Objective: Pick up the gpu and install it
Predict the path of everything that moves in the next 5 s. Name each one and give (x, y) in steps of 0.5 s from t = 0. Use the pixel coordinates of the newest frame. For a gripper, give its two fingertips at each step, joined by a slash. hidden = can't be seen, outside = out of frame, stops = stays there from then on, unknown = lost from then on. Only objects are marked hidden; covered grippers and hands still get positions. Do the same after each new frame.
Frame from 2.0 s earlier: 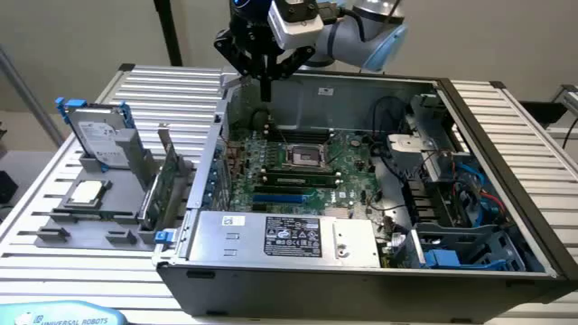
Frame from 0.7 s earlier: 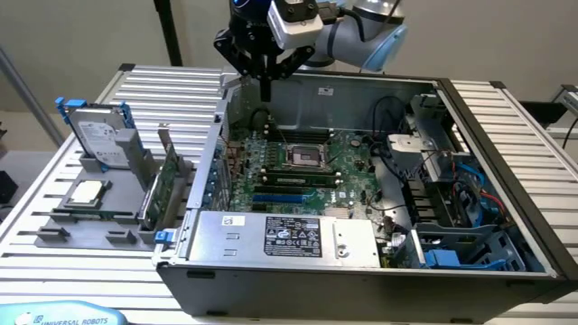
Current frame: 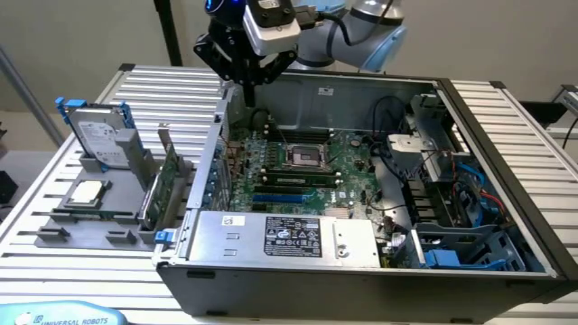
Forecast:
gripper: (252, 104)/(251, 104) (236, 108)/(236, 108) (220, 110)/(220, 110) (204, 111)/(203, 111) (188, 112)/(187, 112) (172, 115)/(171, 115) (156, 119)/(156, 119) (141, 121)/(141, 121) (134, 122)/(133, 122) stops

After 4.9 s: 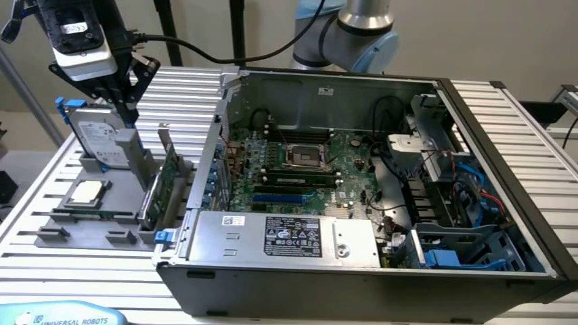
gripper: (133, 122)/(133, 122) (134, 122)/(133, 122) (140, 122)/(126, 122) (147, 123)/(120, 122) (148, 128)/(122, 127) (150, 133)/(124, 132) (151, 138)/(126, 136) (152, 142)/(127, 141) (154, 147)/(129, 145) (155, 151)/(131, 150) (156, 155)/(132, 154)

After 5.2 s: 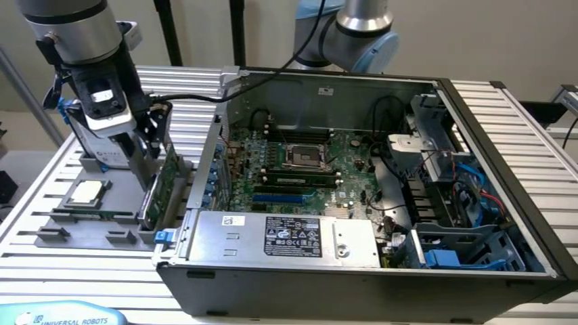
gripper: (157, 157)/(133, 156) (159, 161)/(135, 160) (160, 166)/(137, 165) (161, 172)/(138, 171) (163, 177)/(140, 176) (165, 181)/(142, 180) (167, 184)/(145, 183) stops

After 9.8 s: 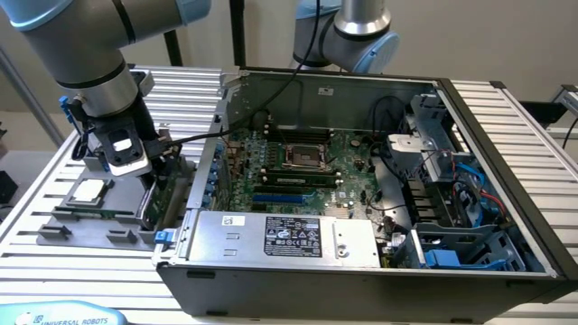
green graphics card: (160, 186) (160, 185) (159, 183) (156, 177) (152, 172) (150, 165) (151, 155) (155, 144) (161, 133) (170, 122) (181, 112)
gripper: (164, 188)/(154, 188) (164, 188)/(154, 188) (163, 185)/(153, 185) (160, 177)/(150, 177) (157, 168)/(147, 168) (156, 158)/(145, 158) (157, 148)/(146, 148) (161, 137)/(149, 136) (167, 125)/(155, 124) (177, 112)/(164, 111) (190, 98)/(177, 97)

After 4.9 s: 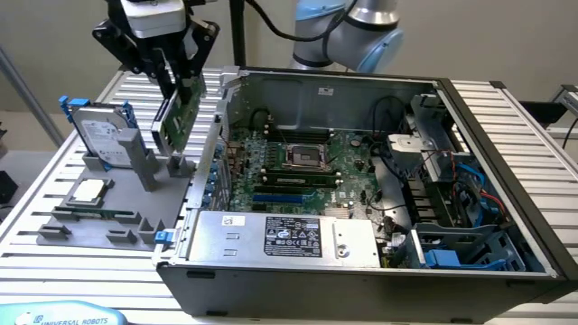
green graphics card: (178, 113) (193, 111) (209, 108) (225, 107) (243, 111) (262, 114) (280, 118) (299, 124) (316, 128) (330, 131) (336, 133)
gripper: (188, 100)/(175, 100) (202, 88)/(189, 88) (220, 88)/(207, 88) (238, 89)/(225, 89) (257, 93)/(243, 92) (274, 98)/(261, 97) (291, 103)/(278, 103) (307, 108)/(295, 108) (323, 114)/(310, 113) (337, 119)/(325, 118) (343, 121)/(331, 120)

